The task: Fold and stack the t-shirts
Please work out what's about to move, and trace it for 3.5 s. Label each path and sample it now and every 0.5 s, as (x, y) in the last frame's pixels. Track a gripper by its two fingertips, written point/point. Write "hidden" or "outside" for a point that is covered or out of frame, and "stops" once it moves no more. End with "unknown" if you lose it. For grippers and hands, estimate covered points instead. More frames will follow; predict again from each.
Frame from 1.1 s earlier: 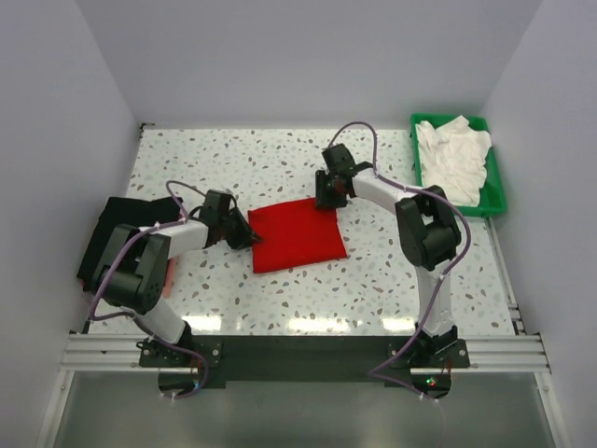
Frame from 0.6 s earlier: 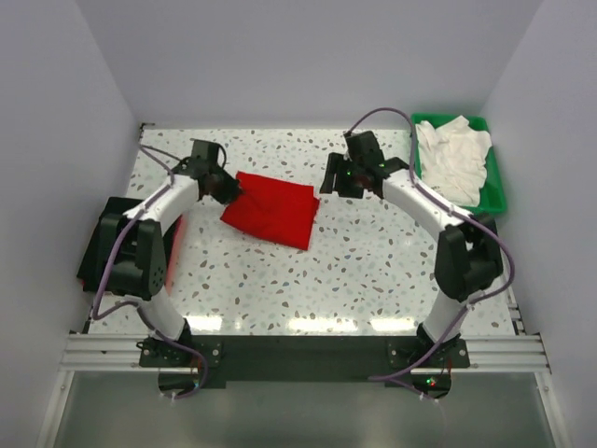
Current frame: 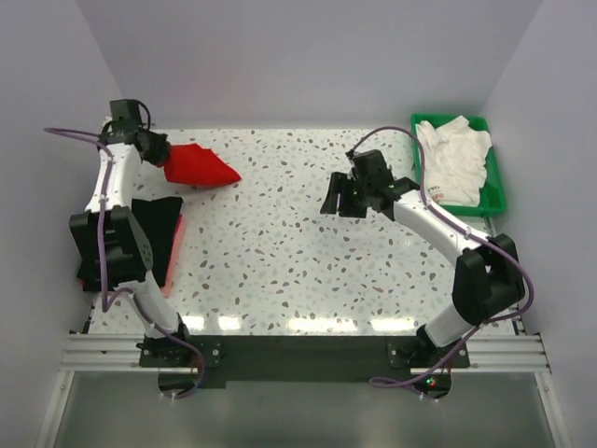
red folded t-shirt: (198, 166) (162, 173) (135, 167) (132, 163) (138, 201) (140, 226) (135, 234) (131, 233)
robot's left gripper: (170, 151)/(170, 151) (136, 153)/(136, 153) (117, 140)/(117, 140) (110, 135)/(110, 135) (109, 178)/(109, 178) (98, 242)/(110, 209) (124, 228)/(141, 199) (237, 230)/(265, 218)
robot's right gripper: (322, 211)/(338, 214) (319, 212)/(335, 214) (317, 214)/(333, 216) (316, 213)/(333, 215) (312, 224)/(328, 224) (308, 247)/(325, 245) (314, 246)/(331, 244) (327, 240)/(345, 239)

